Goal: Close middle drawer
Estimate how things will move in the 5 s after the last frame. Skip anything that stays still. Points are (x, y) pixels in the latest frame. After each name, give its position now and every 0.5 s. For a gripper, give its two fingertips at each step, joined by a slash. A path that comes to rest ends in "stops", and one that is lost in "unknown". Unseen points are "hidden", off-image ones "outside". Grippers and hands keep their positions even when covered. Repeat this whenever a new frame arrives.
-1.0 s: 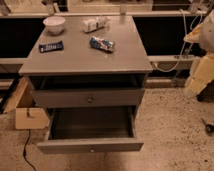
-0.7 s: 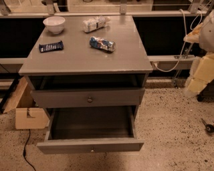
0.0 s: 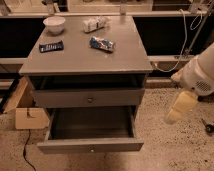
gray drawer with round knob: (91, 130) (91, 130) (91, 130) (91, 130) (91, 130) (91, 130) (91, 130) (91, 129) (91, 126) (92, 122) (92, 119)
robot gripper: (172, 77)/(168, 122) (159, 101)/(150, 138) (154, 111)/(143, 146) (149, 122)/(140, 152) (138, 142)/(136, 157) (130, 150)/(130, 154) (124, 151)/(124, 154) (121, 148)/(121, 150) (119, 144)/(119, 146) (116, 138)/(116, 140) (114, 132)/(114, 134)

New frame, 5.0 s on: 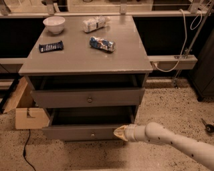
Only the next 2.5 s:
gray drawer with round knob: (92, 119) (92, 116) (92, 113) (92, 110) (93, 109) (93, 109)
robot gripper: (114, 132)/(114, 134) (113, 128)/(113, 130) (112, 125)/(112, 127) (111, 122)/(111, 124) (110, 121)/(110, 123) (114, 122)/(114, 124)

